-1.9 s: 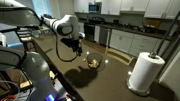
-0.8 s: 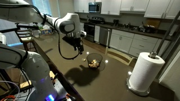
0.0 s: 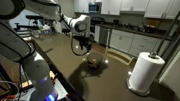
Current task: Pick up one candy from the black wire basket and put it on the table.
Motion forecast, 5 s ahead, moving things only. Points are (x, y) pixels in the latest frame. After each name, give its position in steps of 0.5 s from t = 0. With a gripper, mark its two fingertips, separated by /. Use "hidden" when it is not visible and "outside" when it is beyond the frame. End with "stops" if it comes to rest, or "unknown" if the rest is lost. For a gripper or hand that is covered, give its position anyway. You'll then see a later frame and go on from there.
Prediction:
gripper: (88, 53)/(82, 50) (95, 54)/(90, 51) (98, 61)/(93, 57) (97, 65)/(92, 61) (96, 66)/(92, 62) (94, 66)/(91, 64) (92, 65)/(92, 65) (92, 62)/(92, 62) (92, 62)/(91, 61) (94, 62)/(90, 60) (96, 63)/(91, 60)

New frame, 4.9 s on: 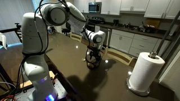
small wrapped candy: (93, 63) (94, 63) (94, 63) (94, 62) (94, 60) (93, 57) (92, 52) (88, 48) (82, 48) (80, 52) (80, 55)
gripper: (96, 63)/(91, 60) (97, 64)/(92, 61) (95, 64)/(93, 62) (94, 63)/(94, 63) (94, 62)/(94, 61) (94, 58)/(93, 58) (93, 54)/(93, 54) (89, 49)/(89, 49) (83, 49)/(82, 49) (80, 52)/(80, 52) (80, 55)/(79, 54)

